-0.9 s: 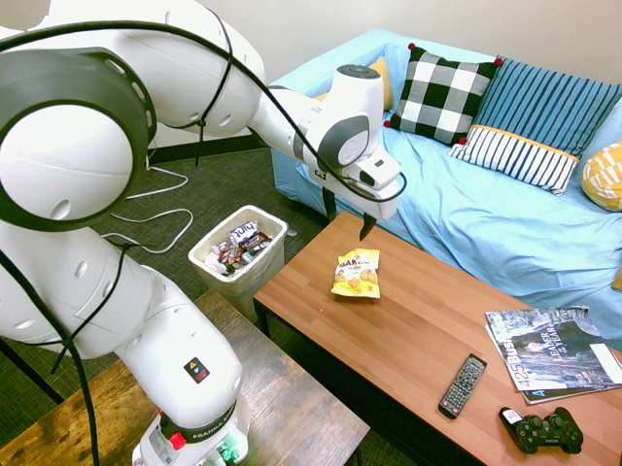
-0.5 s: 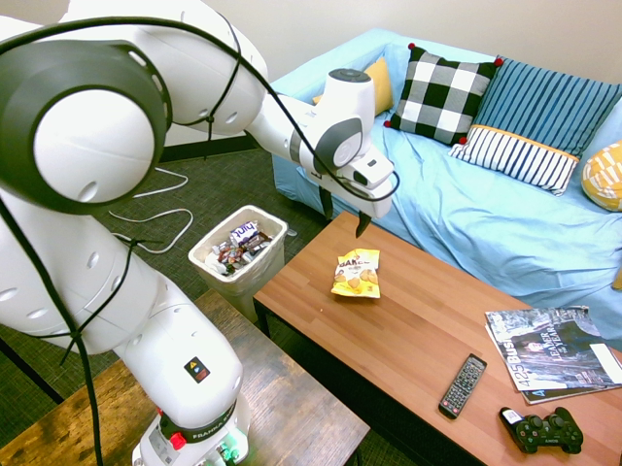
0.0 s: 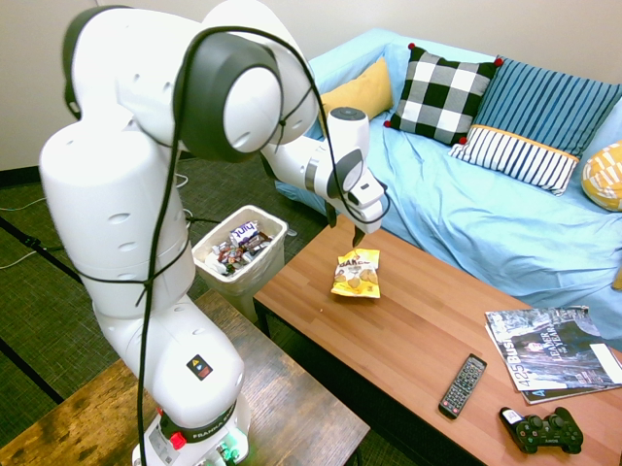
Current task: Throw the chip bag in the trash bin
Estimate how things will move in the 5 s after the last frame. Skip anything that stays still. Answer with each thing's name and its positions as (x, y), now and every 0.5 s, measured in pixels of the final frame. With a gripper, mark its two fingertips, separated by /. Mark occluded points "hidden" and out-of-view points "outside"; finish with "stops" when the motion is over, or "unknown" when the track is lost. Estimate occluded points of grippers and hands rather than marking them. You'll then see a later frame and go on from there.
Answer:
yellow chip bag: (357, 274) (357, 274) (357, 275) (357, 273) (358, 272) (365, 274) (357, 257) (300, 208) (245, 205) (244, 215) (244, 224)
gripper: (358, 244)/(338, 226) (370, 264)/(354, 246) (369, 278)/(354, 260) (368, 279)/(354, 261) (365, 275)/(355, 262) (367, 275)/(361, 267) (367, 258)/(367, 257) (301, 195)/(301, 195) (237, 210)/(237, 210) (237, 221)/(237, 221) (242, 218)/(238, 216)

